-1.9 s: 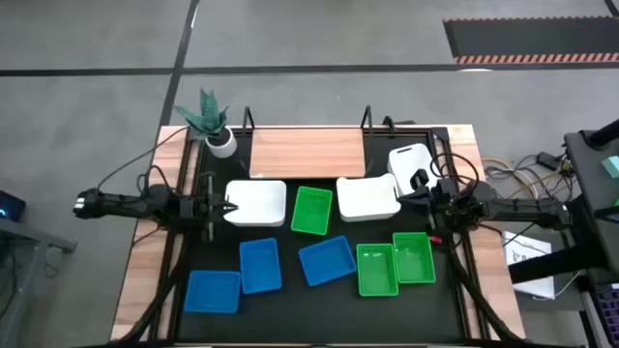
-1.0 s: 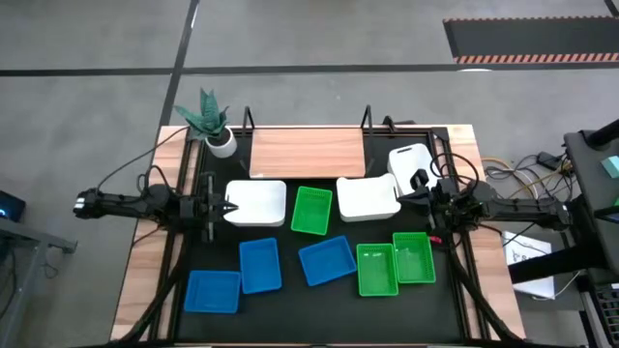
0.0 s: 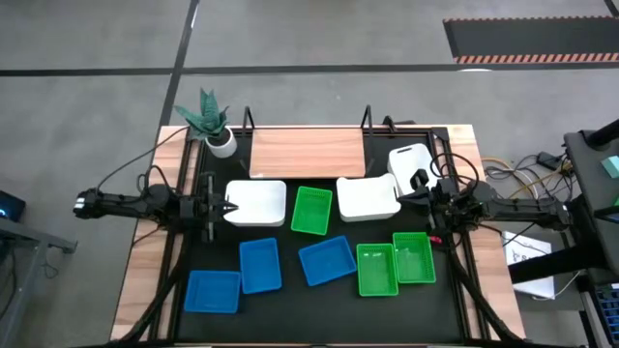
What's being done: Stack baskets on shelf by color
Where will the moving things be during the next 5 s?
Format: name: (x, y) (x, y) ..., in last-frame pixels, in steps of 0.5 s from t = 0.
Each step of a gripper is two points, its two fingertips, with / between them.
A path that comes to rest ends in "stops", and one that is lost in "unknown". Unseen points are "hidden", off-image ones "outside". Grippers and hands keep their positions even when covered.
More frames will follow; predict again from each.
green plastic basket: (311, 211) (311, 211) (311, 211) (311, 211) (311, 211) (311, 211) (311, 211) (311, 211) (311, 212) (311, 213) (305, 191)
left gripper: (238, 206)/(238, 208) (238, 206)/(238, 208) (223, 196)/(223, 199) (211, 189)/(211, 191) (210, 189)/(210, 191) (215, 191)/(215, 194) stops
right gripper: (397, 201)/(397, 198) (398, 200)/(398, 197) (399, 188)/(399, 185) (399, 180)/(399, 177) (355, 189)/(355, 186) (317, 201)/(317, 198) (318, 212)/(319, 205) (319, 223)/(321, 212) (320, 222)/(322, 214) (322, 221)/(323, 216) (318, 199)/(319, 195)

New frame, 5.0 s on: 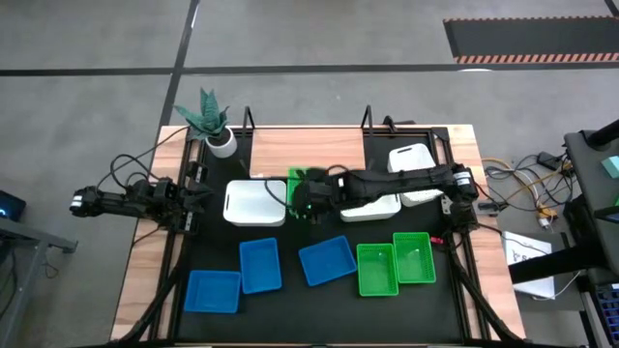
green plastic basket: (305, 191) (289, 142) (290, 142) (289, 142) (289, 143) (286, 144) (277, 146) (276, 147) stops
right gripper: (318, 199)/(319, 195) (304, 152)/(305, 148) (303, 151)/(304, 147) (305, 146)/(306, 141) (308, 142)/(309, 135) (307, 140)/(309, 132) (294, 147)/(297, 140) (294, 144)/(297, 137) (291, 147)/(294, 140) stops

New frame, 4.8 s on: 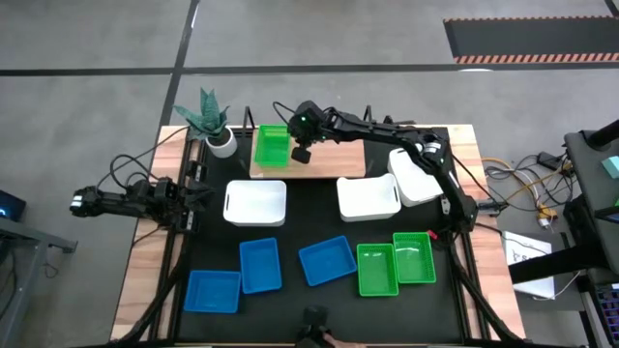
white plastic basket: (368, 198) (368, 198) (368, 198) (368, 198) (368, 198) (368, 198) (368, 198) (368, 197) (353, 195) (328, 186) (318, 165)
right gripper: (291, 143)/(294, 136) (295, 160)/(297, 153) (299, 176)/(301, 169) (306, 193)/(308, 187) (324, 200)/(329, 194) (332, 201)/(341, 197) (336, 203)/(343, 200) (339, 205)/(342, 203) (335, 211)/(338, 208) (327, 211)/(329, 208) (324, 195)/(325, 191)

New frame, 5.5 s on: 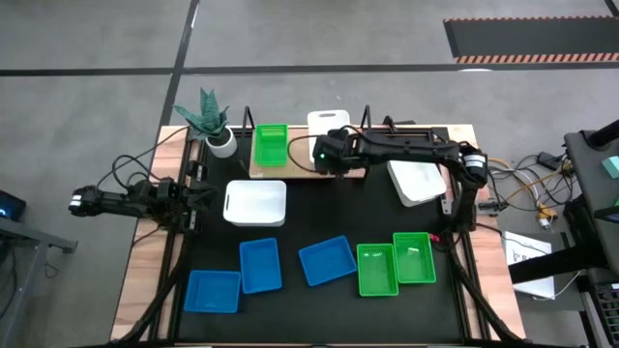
white plastic basket: (330, 140) (337, 139) (342, 141) stops
right gripper: (332, 167)/(332, 163) (338, 165)/(338, 161) (341, 167)/(341, 161) (342, 177)/(342, 171) (342, 190)/(342, 182) (343, 208)/(343, 201) (342, 223)/(343, 217) (335, 223)/(336, 218) (321, 219)/(324, 214) (305, 214)/(310, 211) (288, 208)/(297, 209)

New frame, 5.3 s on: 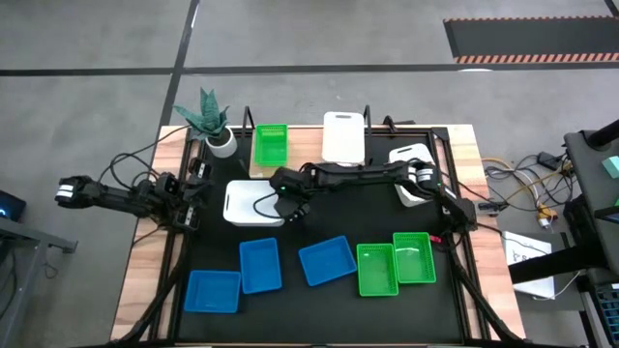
white plastic basket: (255, 203) (253, 201) (259, 195) (280, 181) (310, 154) (340, 126) (346, 123) (346, 125) (346, 132) (345, 136) (345, 138)
right gripper: (279, 205)/(289, 208) (279, 206)/(284, 208) (281, 210)/(284, 212) (293, 204)/(296, 206) (316, 177)/(317, 180) (339, 149)/(339, 153) (344, 147)/(344, 150) (344, 149)/(344, 153) (344, 155)/(344, 159) (344, 157)/(344, 164) (345, 157)/(345, 166)

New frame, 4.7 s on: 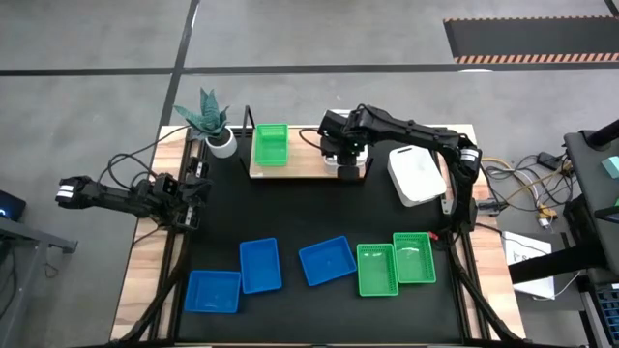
blue plastic basket: (260, 265) (260, 265) (260, 265) (260, 265) (260, 265) (260, 265) (260, 265) (260, 265) (260, 264) (265, 255) (273, 243)
left gripper: (212, 182)/(212, 185) (212, 182)/(212, 185) (221, 181)/(221, 184) (250, 192)/(250, 195) (263, 220)/(259, 225) (266, 253)/(258, 261) (257, 279)/(248, 293) (257, 282)/(251, 295) (257, 285)/(254, 292) (262, 278)/(261, 281) (269, 265)/(268, 269)
right gripper: (344, 157)/(344, 165) (345, 158)/(345, 167) (339, 198)/(340, 206) (355, 197)/(356, 202) stops

